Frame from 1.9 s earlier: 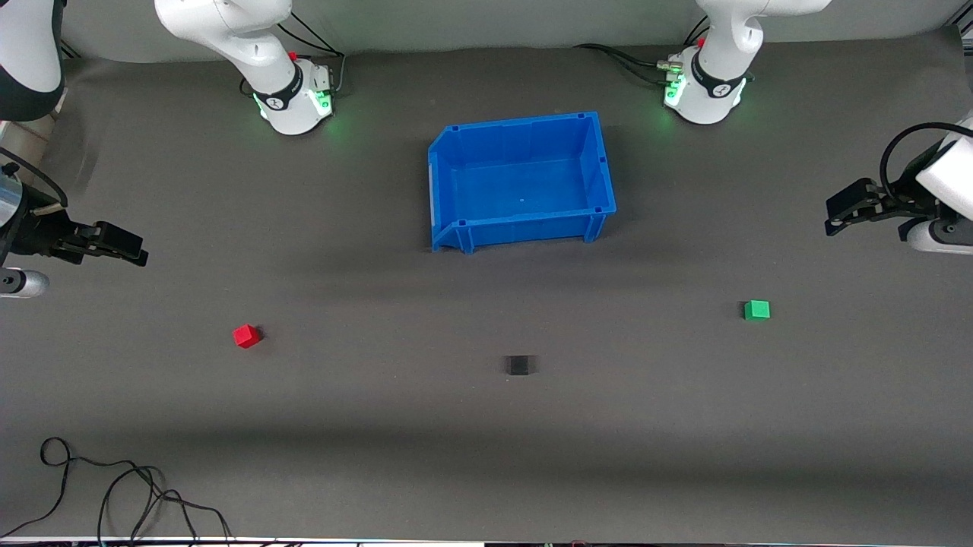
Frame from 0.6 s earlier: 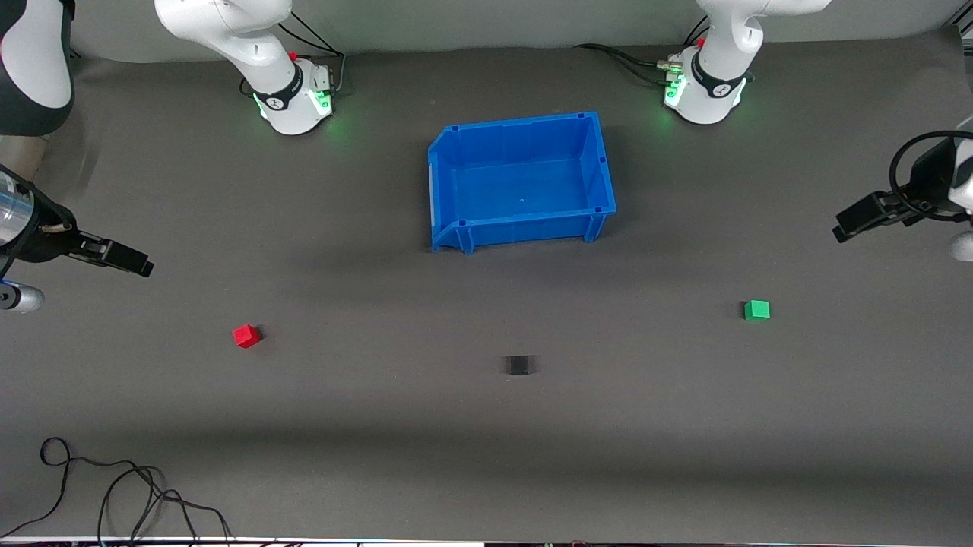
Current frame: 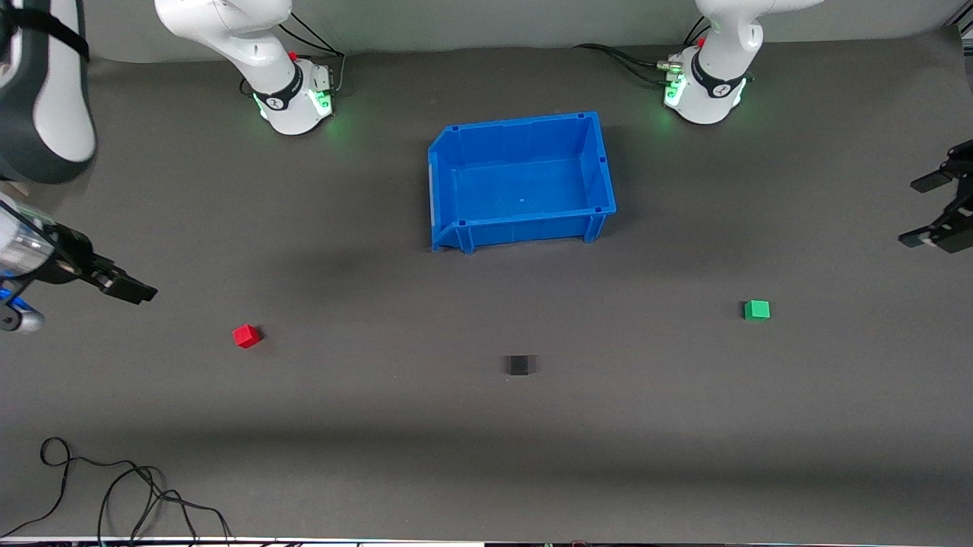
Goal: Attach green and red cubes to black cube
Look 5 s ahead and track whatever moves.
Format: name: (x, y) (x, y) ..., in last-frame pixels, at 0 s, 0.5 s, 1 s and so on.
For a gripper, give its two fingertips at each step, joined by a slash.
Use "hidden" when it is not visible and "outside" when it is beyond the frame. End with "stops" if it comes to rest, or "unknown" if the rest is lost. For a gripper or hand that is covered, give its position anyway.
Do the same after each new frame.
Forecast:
green cube: (757, 310) (757, 310) (757, 310) (757, 310) (757, 310) (757, 310) (754, 316) (712, 321) (643, 330) (606, 350) (591, 354)
robot's left gripper: (902, 240)/(913, 190) (888, 247)/(883, 195) (828, 290)/(818, 243) (793, 316)/(783, 275) (771, 324)/(763, 286) (764, 324)/(757, 293) (761, 322)/(757, 307) (719, 335)/(715, 318) (636, 340)/(634, 323) (606, 363)/(604, 346) (596, 367)/(592, 350)
robot's right gripper: (113, 268)/(153, 295) (165, 275)/(186, 312) (200, 288)/(215, 324) (222, 310)/(235, 344) (224, 320)/(235, 354) (231, 324)/(240, 360) (257, 323)/(264, 359) (252, 320)/(259, 357) (243, 313)/(249, 350) (240, 317)/(245, 345) (242, 330)/(245, 346)

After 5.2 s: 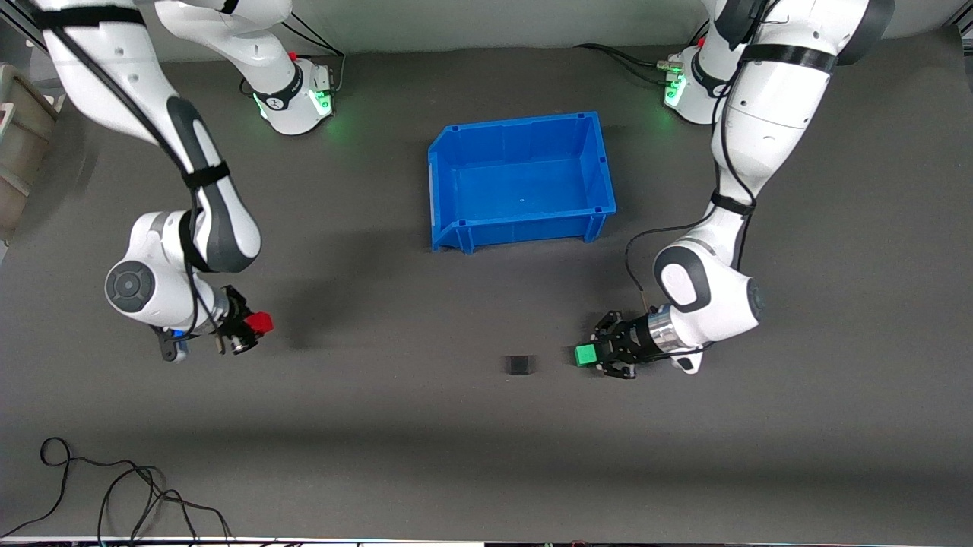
red cube: (260, 322) (326, 330) (392, 343) (454, 382) (489, 375) (495, 368) stops
green cube: (585, 354) (568, 357) (552, 361) (542, 364) (530, 360) stops
robot's left gripper: (588, 365)/(585, 349) (576, 367)/(571, 351) (554, 372)/(549, 356) (544, 376)/(540, 360) (532, 370)/(528, 354) (532, 373)/(526, 345) (577, 386)/(569, 345) (698, 346)/(704, 302) (791, 285)/(818, 248) (841, 251)/(888, 233) (868, 219)/(927, 213)
robot's right gripper: (255, 320)/(259, 336) (321, 302)/(326, 319) (385, 343)/(387, 361) (455, 382)/(454, 400) (484, 372)/(484, 388) (490, 365)/(491, 381) (491, 353)/(491, 384) (447, 350)/(449, 393) (312, 278)/(332, 318) (203, 205)/(245, 231) (114, 168)/(173, 175)

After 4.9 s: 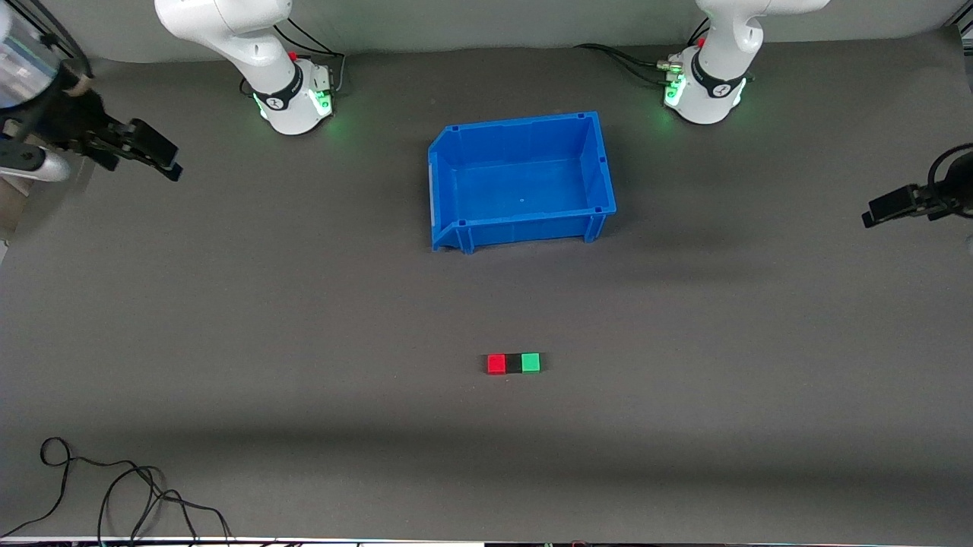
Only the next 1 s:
robot's left gripper: (867, 222)/(925, 215) (853, 209)/(915, 207) (827, 207)/(891, 209)
robot's right gripper: (121, 168)/(178, 177) (79, 177)/(140, 173) (78, 195)/(140, 188)

